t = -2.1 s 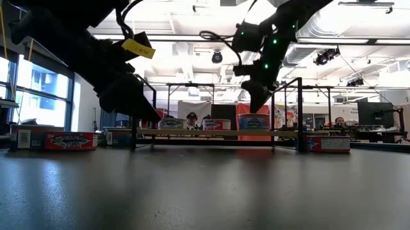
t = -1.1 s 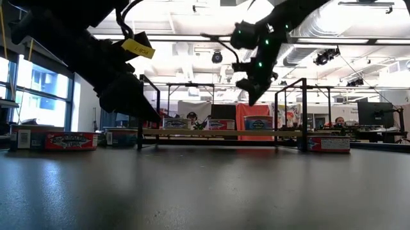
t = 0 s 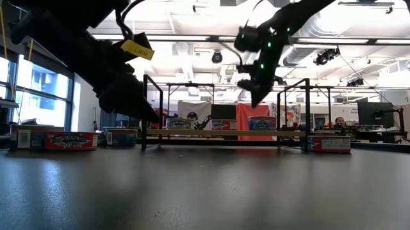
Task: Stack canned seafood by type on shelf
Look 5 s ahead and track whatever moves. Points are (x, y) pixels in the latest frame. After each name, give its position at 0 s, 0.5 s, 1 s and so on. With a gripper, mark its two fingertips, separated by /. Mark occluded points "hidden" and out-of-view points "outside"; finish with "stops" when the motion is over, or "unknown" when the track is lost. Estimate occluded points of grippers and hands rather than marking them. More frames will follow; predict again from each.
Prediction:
red tuna can: (71, 141) (71, 141) (71, 141) (71, 141) (74, 141) (85, 142) (98, 143) (111, 144) (145, 138) (172, 129) (189, 121)
left gripper: (158, 123)/(161, 119) (137, 134)/(141, 129) (120, 117)/(124, 112) (91, 104)/(96, 100) (72, 129)/(80, 125) (82, 137)/(90, 134) (92, 140)/(101, 134) (102, 142)/(112, 134) (137, 129)/(145, 122) (166, 114)/(171, 110) (184, 103)/(188, 98)
right gripper: (254, 109)/(252, 107) (242, 111)/(239, 108) (279, 142)/(274, 138) (303, 148)/(298, 143) (283, 130)/(279, 126) (263, 109)/(260, 105) (254, 102)/(250, 97) (246, 95)/(241, 90) (244, 88)/(236, 81) (230, 94)/(221, 84) (208, 110)/(203, 93)

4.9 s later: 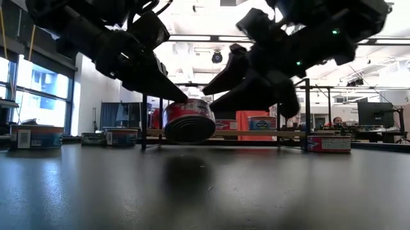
red tuna can: (189, 121) (193, 117) (228, 92) (231, 102) (229, 118) (228, 124) stops
left gripper: (183, 103)/(188, 99) (187, 98)/(192, 94) (170, 107)/(173, 103) (167, 107)/(170, 104) (167, 106)/(170, 103) (166, 106)/(169, 103) (162, 102)/(166, 98) (149, 89)/(153, 86) (126, 86)/(130, 83) (97, 113)/(102, 111) (82, 119)/(90, 121)
right gripper: (210, 107)/(203, 92) (192, 124)/(201, 97) (222, 94)/(230, 79) (225, 104)/(232, 91) (223, 120)/(228, 106) (215, 114)/(220, 103) (214, 105)/(215, 98) (253, 107)/(246, 103) (309, 101)/(299, 98) (323, 78)/(316, 76) (313, 73)/(307, 69)

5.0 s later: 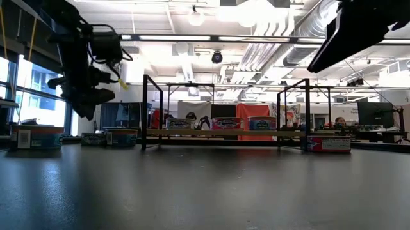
green tuna can: (94, 139) (93, 139) (92, 139) (90, 140) (102, 142) (145, 145) (195, 146) stops
left gripper: (82, 118)/(90, 121) (84, 125)/(91, 126) (86, 131)/(92, 132) (86, 135)/(90, 135) (94, 135)/(100, 134) (138, 128)/(143, 127) (184, 101)/(191, 100) (164, 56)/(172, 56) (155, 67)/(166, 64) (184, 123)/(194, 111) (207, 142)/(213, 129)
right gripper: (313, 73)/(307, 69) (311, 71)/(305, 67) (308, 69)/(303, 66) (303, 66)/(299, 62) (297, 61)/(293, 57) (292, 55)/(288, 49) (281, 50)/(276, 39) (267, 56)/(260, 40) (263, 57)/(260, 33) (278, 52)/(277, 37) (299, 56)/(294, 50)

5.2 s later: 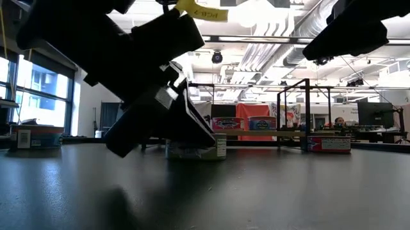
green tuna can: (196, 146) (196, 134) (195, 127) (191, 123) (186, 120) (183, 122) (179, 123) stops
left gripper: (211, 148)/(215, 135) (207, 130)/(210, 121) (203, 121)/(207, 114) (199, 120)/(205, 113) (197, 118)/(203, 112) (196, 98)/(202, 96) (195, 75)/(201, 77) (201, 56)/(210, 54) (206, 44)/(217, 41) (185, 55)/(196, 54) (111, 78)/(117, 75)
right gripper: (308, 60)/(302, 54) (308, 62)/(302, 55) (310, 64)/(304, 57) (312, 65)/(306, 57) (315, 66)/(308, 58) (314, 66)/(308, 57) (314, 65)/(307, 57) outside outside outside (397, 74)/(386, 29)

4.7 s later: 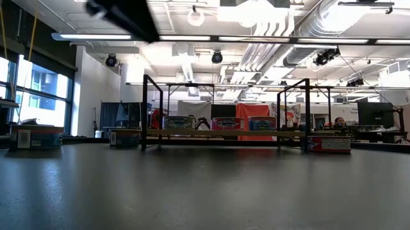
blue and orange can: (37, 137) (37, 137) (37, 137) (49, 126) (115, 128) (171, 129) (205, 130) (225, 132) (238, 132) stops
left gripper: (150, 43)/(158, 41) (85, 102)/(90, 98) (56, 134)/(46, 125) (58, 142)/(70, 134) (133, 88)/(139, 85) (126, 100)/(132, 96) (187, 116)/(192, 112) (227, 135)/(221, 127) (239, 140)/(233, 124) (243, 119)/(250, 100) (240, 121)/(250, 105)
right gripper: outside (397, 74)/(386, 29) (394, 75)/(385, 28) (394, 73)/(383, 26) (395, 72)/(382, 24) (363, 78)/(366, 27) (371, 80)/(369, 29) (375, 77)/(370, 28) (377, 77)/(370, 29) (377, 77)/(370, 29) (378, 72)/(371, 28)

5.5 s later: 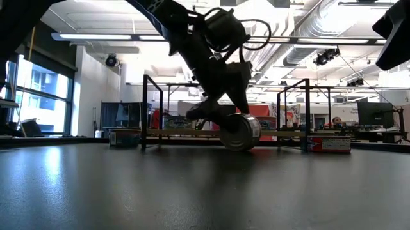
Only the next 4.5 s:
blue and orange can: (240, 132) (242, 132) (246, 132) (234, 45) hidden hidden hidden hidden hidden hidden
left gripper: (234, 130)/(247, 117) (242, 130)/(247, 119) (252, 125)/(255, 114) (225, 39)/(233, 32) outside outside outside outside outside outside
right gripper: (379, 67)/(372, 27) (377, 59)/(372, 26) (379, 44)/(397, 3) (325, 44)/(338, 26) outside outside outside outside outside outside

